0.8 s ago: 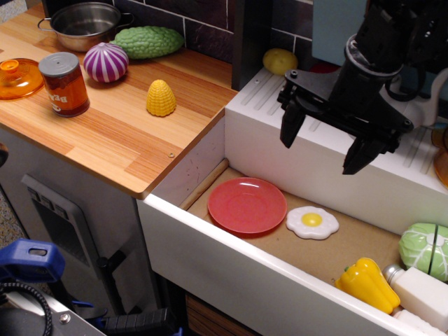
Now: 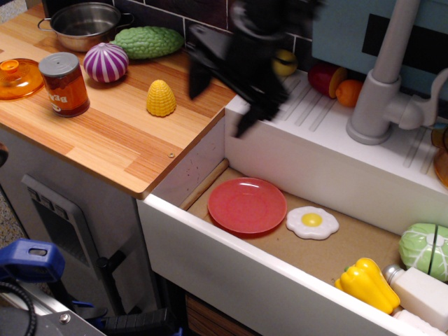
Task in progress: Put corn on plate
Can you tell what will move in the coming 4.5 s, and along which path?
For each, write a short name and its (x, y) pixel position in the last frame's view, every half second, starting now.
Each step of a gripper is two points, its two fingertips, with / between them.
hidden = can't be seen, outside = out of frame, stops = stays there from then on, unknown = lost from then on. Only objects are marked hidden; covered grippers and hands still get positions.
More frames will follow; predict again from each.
yellow toy corn: (161, 99) (161, 99) (161, 99) (161, 99) (161, 99) (161, 99) (160, 104) (180, 114) (268, 150) (278, 184)
black robot gripper: (193, 98)/(237, 136) (160, 76)/(194, 113) (155, 68)/(186, 99) (158, 63)/(187, 90) (152, 73)/(180, 99) (147, 84)/(174, 110) (147, 95)/(171, 116) (167, 109)/(190, 127) (254, 144)/(282, 167) (262, 178)/(292, 200)

